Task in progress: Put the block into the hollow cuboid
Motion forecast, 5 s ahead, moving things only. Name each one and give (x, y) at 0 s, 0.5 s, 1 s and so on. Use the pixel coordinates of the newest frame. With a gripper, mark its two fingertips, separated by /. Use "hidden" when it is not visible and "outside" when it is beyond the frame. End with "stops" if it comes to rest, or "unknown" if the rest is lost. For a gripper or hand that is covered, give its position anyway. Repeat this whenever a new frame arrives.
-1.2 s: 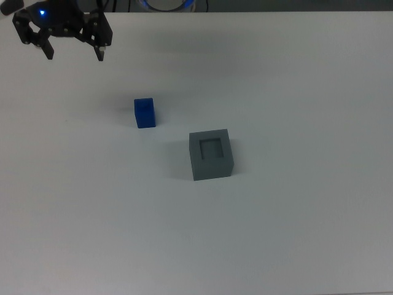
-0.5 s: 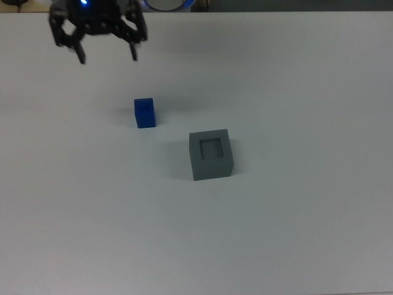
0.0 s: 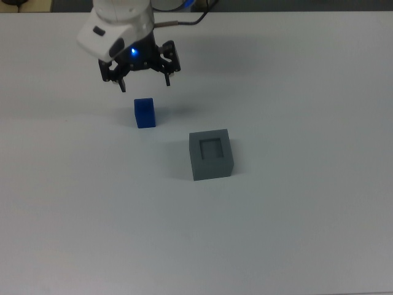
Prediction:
blue block: (145, 113) (145, 113) (145, 113) (145, 113) (147, 112) (157, 117) (184, 130) (208, 140) (209, 136) stops
gripper: (126, 89)/(166, 83) (126, 106)/(162, 102) (124, 110)/(158, 106) (132, 108)/(162, 103) (138, 108)/(156, 105) (141, 108)/(162, 105) (172, 120)/(195, 119) (197, 130)/(219, 128) (197, 127)/(219, 125) (190, 127)/(223, 123) (163, 96)/(206, 93)

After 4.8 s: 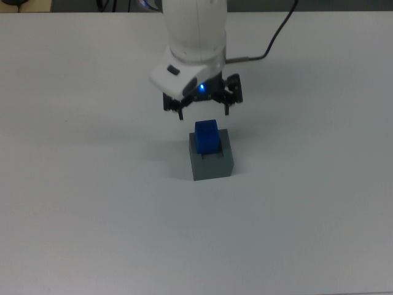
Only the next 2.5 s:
gripper: (184, 117)/(225, 112) (125, 75)/(170, 72) (103, 66)/(148, 65) (90, 64)/(135, 65) (85, 63)/(130, 64) (75, 61)/(120, 62)

